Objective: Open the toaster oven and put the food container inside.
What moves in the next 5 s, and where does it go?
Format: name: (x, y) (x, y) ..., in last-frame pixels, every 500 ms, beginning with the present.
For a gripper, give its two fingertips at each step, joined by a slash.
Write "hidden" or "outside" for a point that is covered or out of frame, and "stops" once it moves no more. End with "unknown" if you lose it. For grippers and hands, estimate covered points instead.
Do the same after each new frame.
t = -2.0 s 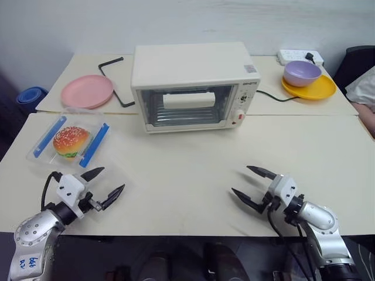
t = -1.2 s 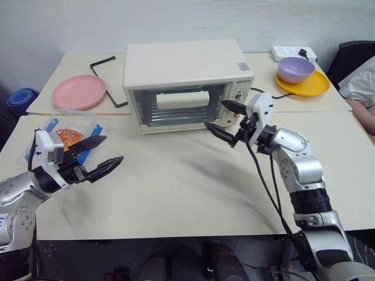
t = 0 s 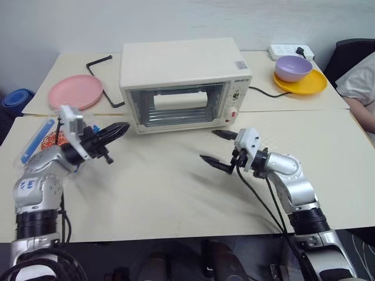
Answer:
glass oven door: (178, 106) (181, 106) (185, 132) (187, 142) (186, 147) (185, 152) stops
clear container with blue clips: (63, 143) (63, 143) (63, 143) (63, 143) (63, 143) (63, 143) (63, 143) (62, 144) (64, 151) (82, 160) (134, 148)
toy hamburger: (65, 144) (65, 144) (65, 144) (65, 144) (65, 144) (65, 144) (65, 144) (62, 145) (65, 152) (82, 160) (133, 149)
left gripper: (128, 123)/(129, 125) (118, 133)/(119, 135) (117, 106)/(118, 108) (156, 134)/(158, 136) (111, 151)/(123, 155) (35, 180)/(63, 181) (27, 156)/(32, 159) (41, 155)/(42, 157) (38, 151)/(39, 154) (43, 135)/(44, 138) (102, 124)/(103, 126)
right gripper: (212, 131)/(200, 155) (206, 100)/(190, 125) (205, 138)/(190, 164) (216, 146)/(205, 173) (224, 147)/(214, 179) (226, 145)/(217, 182) (215, 150)/(212, 189) (212, 150)/(207, 188) (214, 147)/(206, 184) (217, 147)/(209, 182) (228, 154)/(218, 186)

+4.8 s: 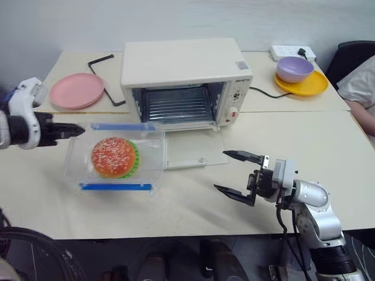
glass oven door: (185, 152) (192, 149) (189, 148) (193, 148) (196, 148) (194, 148) (194, 148) (191, 146) (187, 143) stops
clear container with blue clips: (115, 157) (163, 135) (175, 135) (176, 163) (175, 173) (186, 127) (188, 127) (189, 130) (187, 129) (186, 122) (183, 109)
toy hamburger: (115, 157) (160, 135) (173, 135) (176, 165) (162, 177) (169, 141) (168, 135) (182, 129) (195, 126) (199, 120) (195, 106)
white toaster oven: (188, 85) (196, 84) (194, 83) (199, 84) (204, 85) (199, 84) (200, 84) (198, 82) (194, 80) (195, 80) (192, 79)
left gripper: (84, 129)/(84, 131) (129, 117)/(131, 119) (148, 114)/(149, 116) (145, 135)/(146, 137) (138, 146)/(139, 148) (141, 122)/(141, 124) (146, 119)/(147, 121) (158, 113)/(158, 116) (134, 125)/(137, 132) (129, 141)/(132, 148) (150, 123)/(152, 127)
right gripper: (223, 152)/(214, 185) (237, 157)/(223, 187) (240, 152)/(223, 180) (225, 164)/(217, 176) (218, 170)/(217, 172) (230, 178)/(229, 180) (231, 179)/(231, 181) (231, 180)/(231, 182) (231, 174)/(231, 176) (226, 157)/(225, 158) (214, 130)/(214, 131)

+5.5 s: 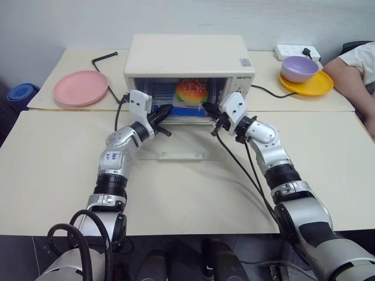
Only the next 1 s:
glass oven door: (182, 143) (180, 143) (178, 135)
left gripper: (171, 105)/(173, 107) (128, 144)/(132, 156) (119, 142)/(128, 160)
right gripper: (203, 102)/(202, 104) (232, 146)/(232, 147) (218, 143)/(217, 145)

